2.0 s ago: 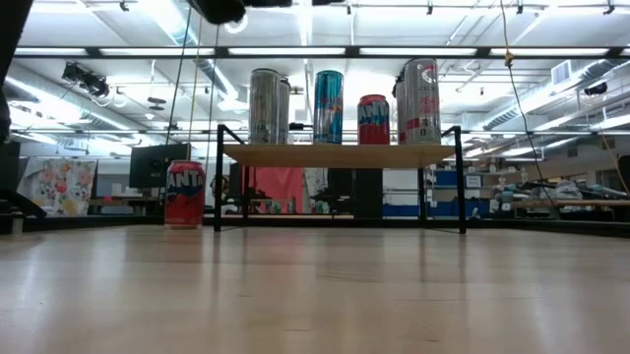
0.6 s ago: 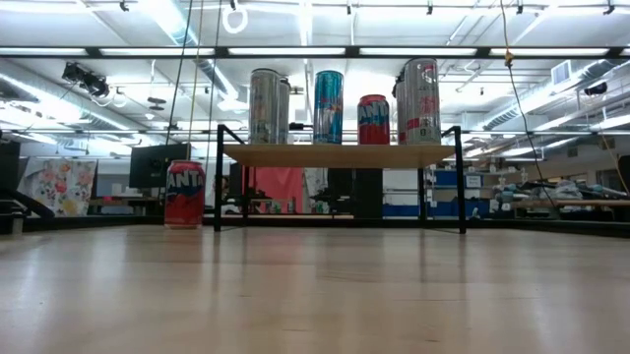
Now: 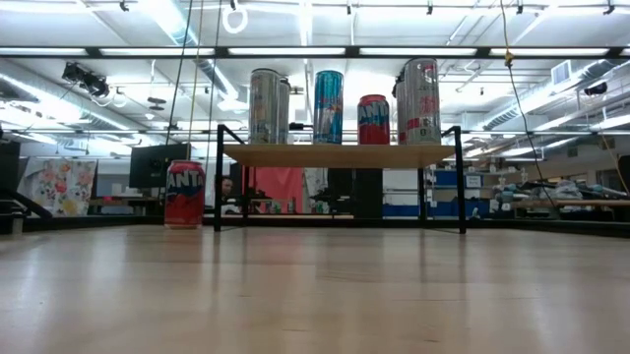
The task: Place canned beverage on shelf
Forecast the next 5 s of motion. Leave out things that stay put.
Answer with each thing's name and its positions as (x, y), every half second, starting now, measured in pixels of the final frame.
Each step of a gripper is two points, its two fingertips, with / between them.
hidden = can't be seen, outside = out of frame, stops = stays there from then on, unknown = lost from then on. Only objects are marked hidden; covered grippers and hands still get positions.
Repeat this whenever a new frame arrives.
robot's left gripper: outside (172, 20)/(200, 23) (159, 74)/(189, 76) (158, 122)/(185, 120) (162, 136)/(189, 133) (163, 145)/(190, 142) (180, 134)/(207, 133) (178, 163)/(206, 164) (179, 170)/(207, 170) (184, 173)/(210, 175) (182, 174)/(207, 176)

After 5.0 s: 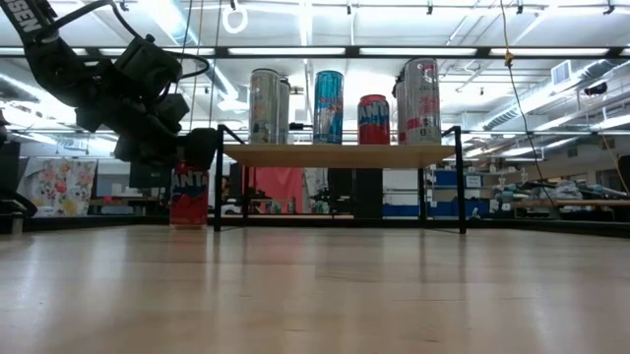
red Fanta can: (189, 194) (190, 193) (189, 189) (191, 183) (201, 162) (210, 170) (220, 188) (252, 158) (276, 131) (287, 125) (323, 117)
robot's left gripper: (182, 174)/(207, 176) (186, 169)/(208, 171) (184, 162)/(205, 162) (187, 150)/(208, 148) (200, 124)/(221, 121) (206, 126)/(227, 120) (219, 152)/(241, 148) (247, 121)/(269, 114) (274, 92)/(296, 80) (279, 94)/(300, 80) (317, 83)/(341, 73)

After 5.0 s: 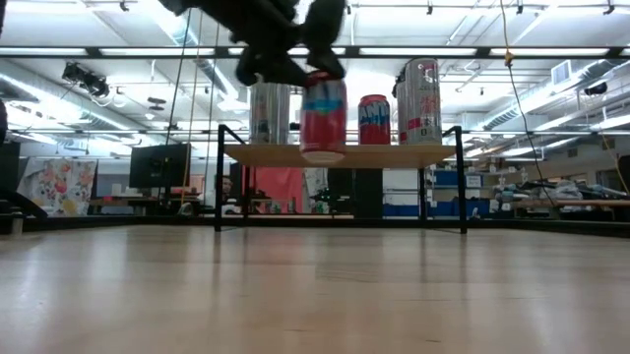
red Fanta can: (323, 117) (361, 93) (365, 101) (369, 93) (375, 91) (376, 103) (378, 109) stops
robot's left gripper: (317, 83)/(341, 73) (350, 62)/(375, 52) (354, 71)/(377, 61) (358, 65)/(380, 55) (363, 64)/(385, 54) (368, 78)/(389, 68) (370, 81)/(391, 73) stops

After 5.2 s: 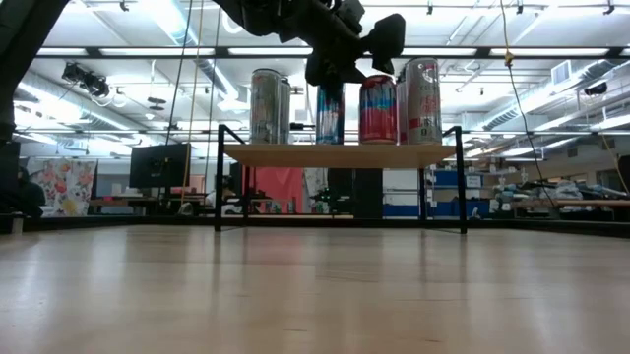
robot's left gripper: (367, 80)/(393, 71) (368, 74)/(394, 66) (376, 54)/(402, 48) (377, 27)/(402, 26) (353, 34)/(365, 38) (271, 19)/(275, 19) (216, 15)/(216, 15) (197, 3)/(197, 3) stops
robot's right gripper: outside outside outside outside outside outside (376, 33)/(376, 33) (379, 83)/(379, 83) (380, 96)/(380, 96) (379, 102)/(379, 102) (374, 85)/(374, 85)

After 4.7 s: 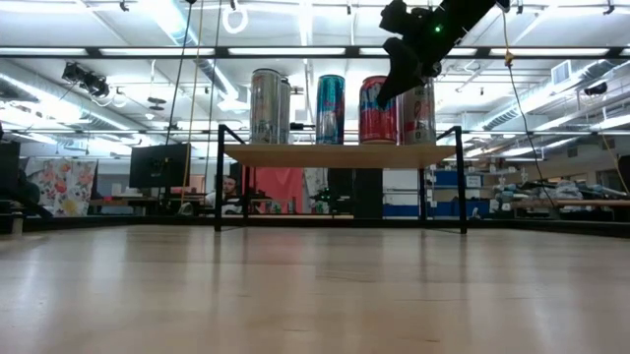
robot's left gripper: (195, 3)/(195, 3) (194, 3)/(195, 3) outside outside outside outside outside outside outside outside outside
robot's right gripper: (378, 102)/(378, 102) (372, 65)/(372, 65) (352, 30)/(352, 30) outside outside outside outside outside outside (238, 3)/(271, 12) (228, 44)/(267, 47)

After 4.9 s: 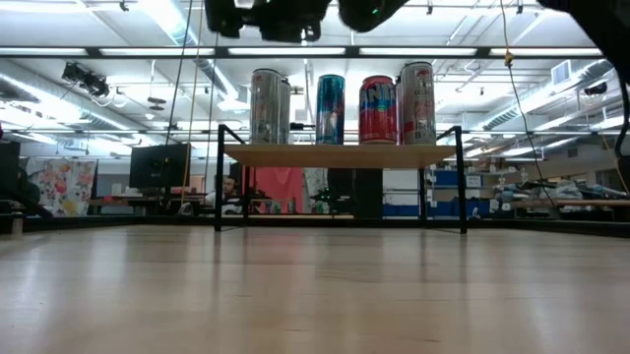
robot's right gripper: (226, 33)/(264, 38) (243, 57)/(282, 65) (237, 62)/(275, 71) (242, 69)/(278, 79) (222, 63)/(258, 74) (209, 58)/(249, 64) (193, 48)/(234, 56) (229, 74)/(271, 83) (242, 84)/(283, 93) (233, 90)/(272, 101) (235, 89)/(273, 101)

